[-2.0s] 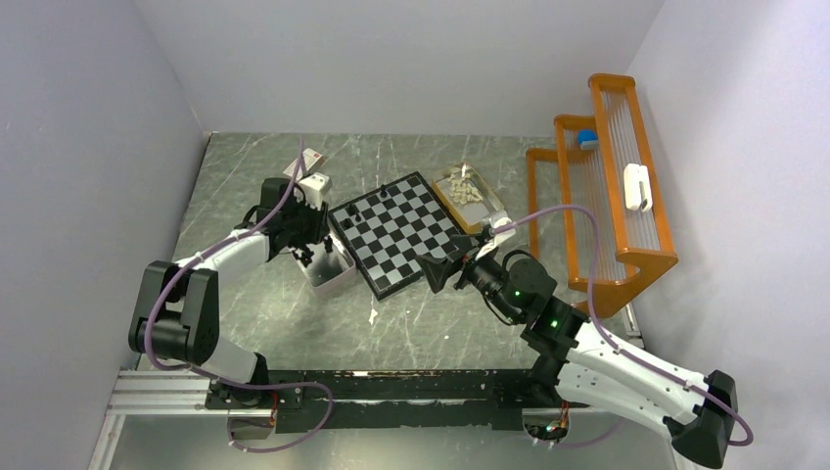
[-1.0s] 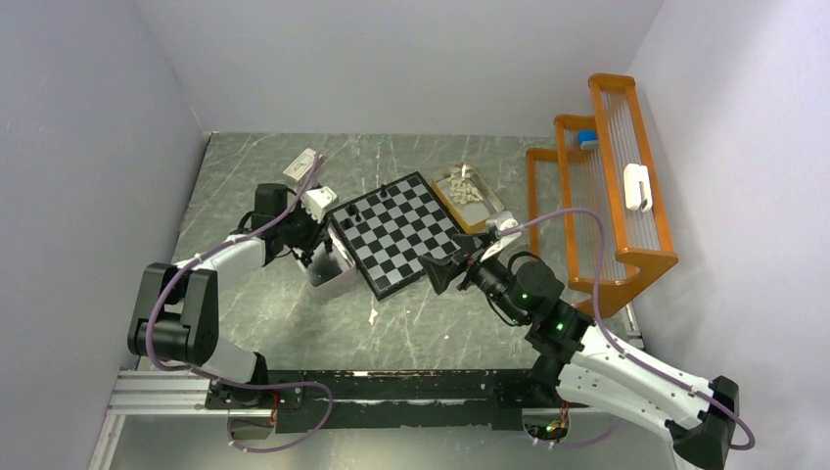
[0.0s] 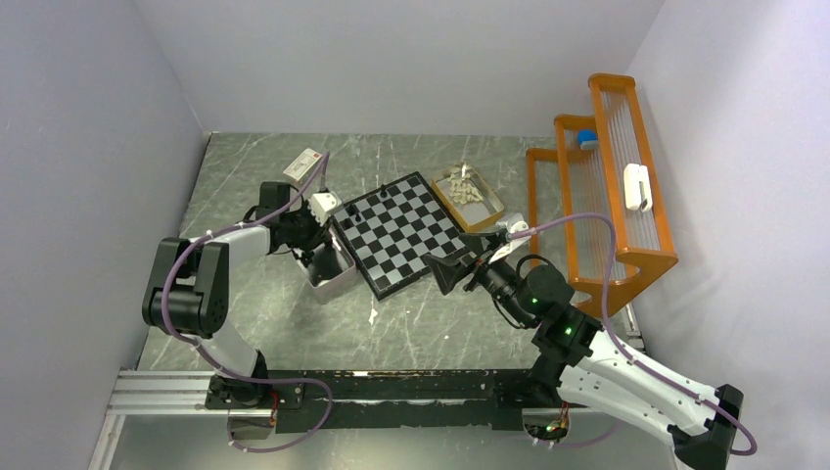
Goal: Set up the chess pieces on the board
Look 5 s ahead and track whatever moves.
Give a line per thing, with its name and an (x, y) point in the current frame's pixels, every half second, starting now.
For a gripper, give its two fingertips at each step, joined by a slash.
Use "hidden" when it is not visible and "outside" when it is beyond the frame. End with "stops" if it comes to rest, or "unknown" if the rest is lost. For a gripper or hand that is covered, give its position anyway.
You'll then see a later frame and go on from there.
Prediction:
robot's left gripper: (328, 232)/(331, 237) (329, 232)/(332, 236) (331, 235)/(332, 237) (332, 236)/(333, 237) (325, 235)/(326, 236) (326, 204)/(327, 205) (367, 199)/(367, 200) (373, 207)/(373, 209) stops

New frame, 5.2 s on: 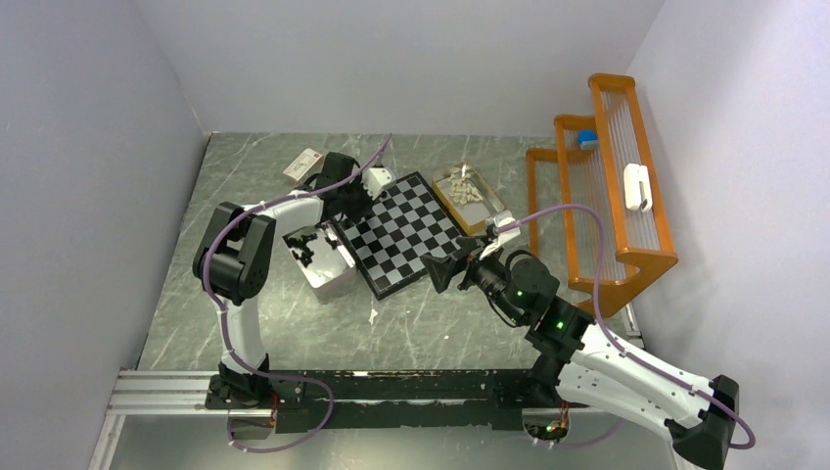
robot's left gripper: (371, 209)/(372, 212) (371, 209)/(373, 212) (371, 204)/(374, 209) (366, 184)/(371, 192) (324, 190)/(334, 194) (303, 219)/(306, 219) (295, 222)/(304, 221) (294, 234)/(301, 233) stops

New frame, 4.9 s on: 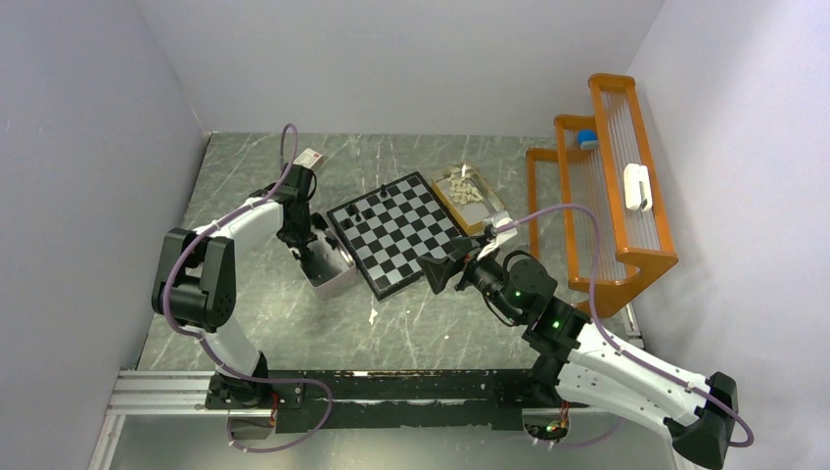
black chess piece: (301, 243) hidden hidden hidden hidden (362, 204) stops
robot's left gripper: (297, 240)/(300, 240) (295, 230)/(298, 230) (317, 183)/(320, 183) (350, 181)/(352, 182) (363, 189)/(365, 190) (363, 197)/(365, 198) (363, 200)/(366, 200) (361, 199)/(367, 201) (360, 195)/(369, 198) (357, 184)/(367, 187) (335, 202)/(346, 205)

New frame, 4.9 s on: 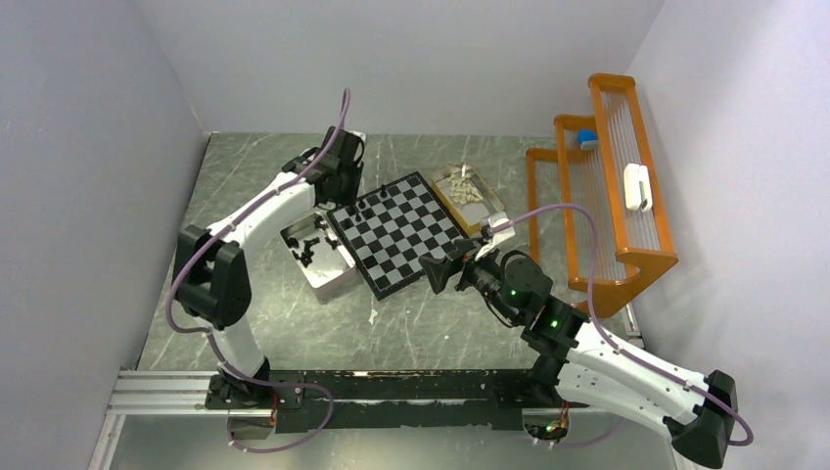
robot's left gripper: (340, 196)/(351, 198) (312, 223)/(325, 226) (308, 227)/(320, 232) (308, 233)/(318, 237) (311, 242)/(320, 246) (312, 242)/(322, 246) (309, 234)/(321, 241) (308, 235)/(316, 244) (313, 243)/(319, 253) stops

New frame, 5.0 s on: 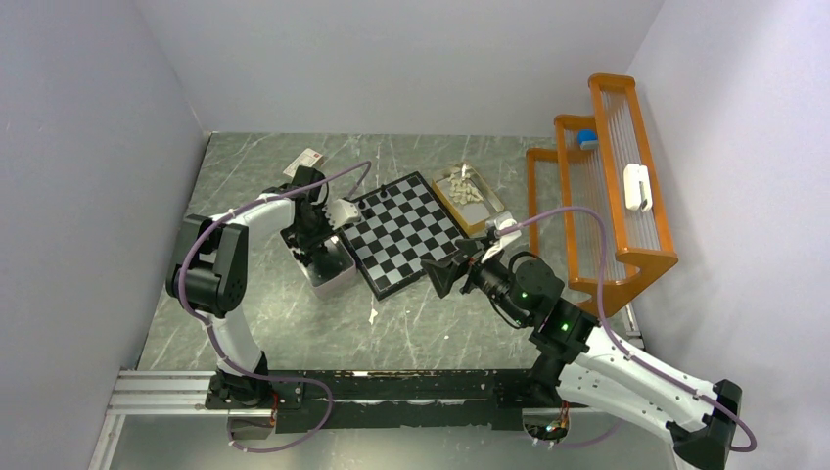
robot's left gripper: (312, 240)/(316, 249) (313, 243)/(315, 247) (322, 230)/(323, 233) (347, 191)/(349, 193) (365, 190)/(367, 191) (367, 194)/(368, 195) (369, 199)/(370, 200) (372, 203)/(374, 206) (370, 208)/(374, 215) (375, 211)/(377, 214) (376, 198)/(378, 201)
robot's right gripper: (423, 259)/(455, 240) (424, 259)/(456, 240) (424, 259)/(456, 240) (400, 255)/(432, 240) (356, 222)/(384, 207) (355, 208)/(370, 198) (356, 208)/(360, 204) (363, 213)/(367, 208) (361, 218)/(366, 212) (361, 220)/(365, 215) (367, 233)/(394, 208)

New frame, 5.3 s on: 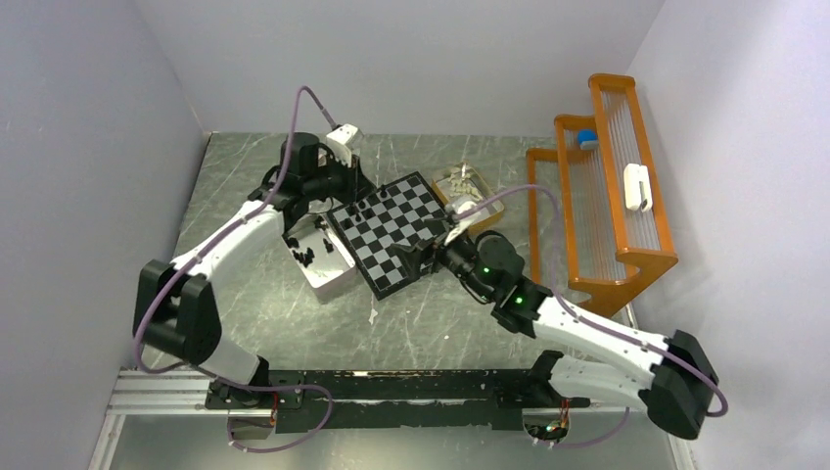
robot's left gripper: (373, 187)/(376, 188) (376, 194)/(379, 195) (375, 187)/(378, 188) (375, 190)/(378, 191) (375, 191)/(379, 193) (374, 191)/(380, 194) (373, 187)/(381, 191) (370, 171)/(379, 174) (332, 171)/(349, 173) (290, 216)/(307, 214) (293, 237)/(305, 235)
robot's right gripper: (392, 243)/(423, 220) (412, 239)/(446, 219) (415, 241)/(449, 221) (415, 240)/(450, 221) (417, 240)/(452, 221) (419, 239)/(454, 220) (418, 239)/(453, 220) (418, 240)/(453, 221) (420, 240)/(454, 220) (418, 246)/(451, 227) (416, 248)/(448, 229)

